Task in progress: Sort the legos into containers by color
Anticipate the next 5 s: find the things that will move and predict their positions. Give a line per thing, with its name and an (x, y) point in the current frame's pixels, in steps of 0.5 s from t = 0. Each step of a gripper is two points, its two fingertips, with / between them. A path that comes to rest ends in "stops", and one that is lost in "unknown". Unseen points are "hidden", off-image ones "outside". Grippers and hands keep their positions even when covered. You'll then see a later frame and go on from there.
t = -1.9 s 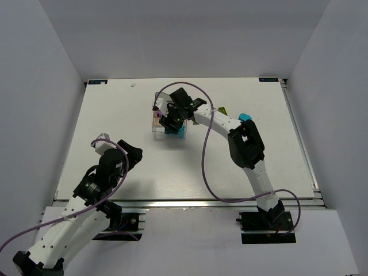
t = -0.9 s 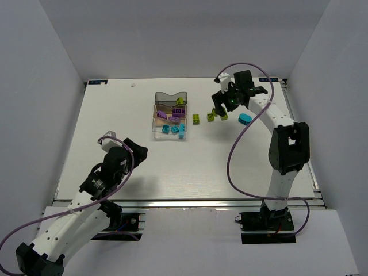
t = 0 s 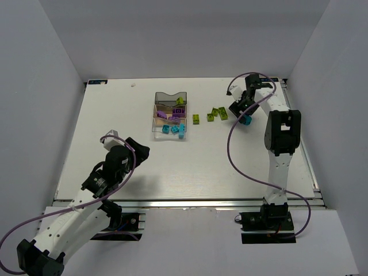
teal oval lego: (245, 119) (245, 119) (234, 109) (202, 107) (174, 117) (169, 123) stops
robot's left gripper: (137, 156)/(148, 148) (137, 156)/(149, 149) (137, 156)/(149, 148) (137, 156)/(148, 148) (134, 158)/(145, 150) (133, 159)/(144, 151) (133, 160)/(144, 152) (139, 155)/(140, 154) (140, 155)/(142, 154) (138, 158)/(146, 152) (139, 159)/(148, 153)
robot's right gripper: (241, 122)/(250, 113) (243, 123)/(248, 118) (232, 112)/(237, 107) (196, 115)/(198, 108) (172, 124)/(174, 117) (169, 128)/(171, 121) (170, 131)/(174, 116) (183, 108)/(184, 105) (218, 105)/(220, 103) (219, 118)/(231, 113) (220, 116)/(230, 112)

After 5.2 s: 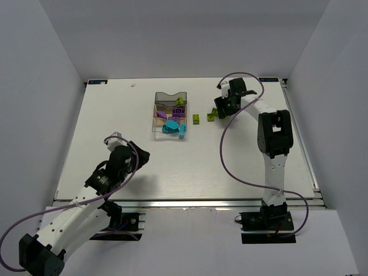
long lime green lego: (223, 113) hidden (217, 115) (197, 130) (188, 121) (177, 99) (173, 98) (171, 103) stops
robot's left gripper: (140, 159)/(148, 153) (144, 154)/(155, 147) (169, 138)/(178, 132) (183, 136)/(190, 131) (173, 135)/(181, 130) (151, 146)/(160, 140) (147, 151)/(157, 144) (160, 141)/(164, 139) (192, 117)/(204, 115) (192, 113)/(204, 113) (191, 117)/(201, 118)
robot's right gripper: (220, 117)/(230, 113) (222, 117)/(227, 115) (219, 119)/(222, 115) (199, 138)/(200, 132) (189, 123)/(192, 118) (179, 102)/(182, 97) (174, 98)/(180, 91) (181, 96)/(182, 96) (231, 98)/(242, 92) (231, 113)/(241, 108) (233, 114)/(243, 110)

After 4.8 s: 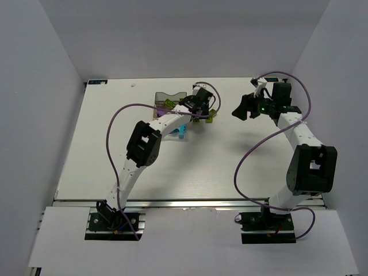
medium lime green lego: (196, 119) (196, 119) hidden hidden (169, 102) stops
small lime green lego: (209, 118) (209, 118) (209, 118) (209, 118) (209, 118) (209, 118) (209, 118) hidden (209, 118) hidden (195, 103)
robot's left gripper: (191, 114)/(202, 115) (193, 117)/(199, 118) (199, 108)/(205, 108) (174, 90)/(180, 89) (168, 96)/(173, 95) (163, 96)/(174, 94) (149, 107)/(157, 105) (133, 141)/(144, 136) (129, 148)/(140, 140) stops
robot's right gripper: (232, 113)/(242, 108) (233, 114)/(243, 110) (236, 112)/(239, 110) (233, 117)/(233, 117) (229, 120)/(230, 120) (221, 121)/(223, 120) (206, 116)/(217, 112) (207, 120)/(217, 118) (206, 122)/(215, 120) (207, 121)/(213, 120) (194, 107)/(198, 104)

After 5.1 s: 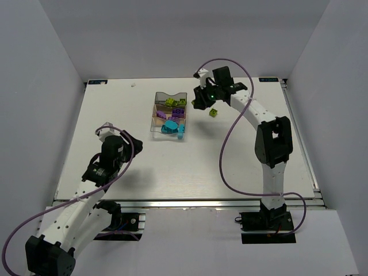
small lime green lego: (195, 103) (181, 99) (177, 97) (175, 103) stops
small lime green lego: (213, 113) (213, 113) (213, 113) (213, 113) (213, 113) (213, 113) hidden hidden (177, 93) (180, 97) (182, 99)
robot's right gripper: (194, 107)/(198, 104) (179, 102)/(183, 98) (175, 100)/(182, 94) (182, 98)/(190, 92) (205, 109)/(214, 99) (210, 116)/(217, 107) (211, 115)/(214, 111) (191, 102)/(193, 97) (176, 96)/(179, 92) (175, 100)/(183, 91) (186, 99)/(196, 87)

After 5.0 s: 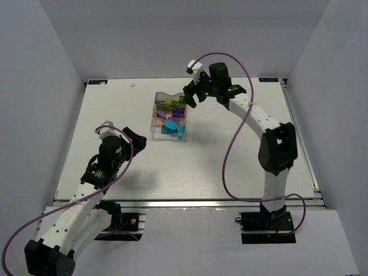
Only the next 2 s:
robot's left gripper: (131, 147)/(145, 138) (133, 140)/(147, 133) (137, 136)/(151, 130) stops
robot's right gripper: (183, 101)/(193, 88) (201, 111)/(213, 102) (213, 113)/(228, 105) (218, 110)/(234, 102) (218, 110)/(235, 103)

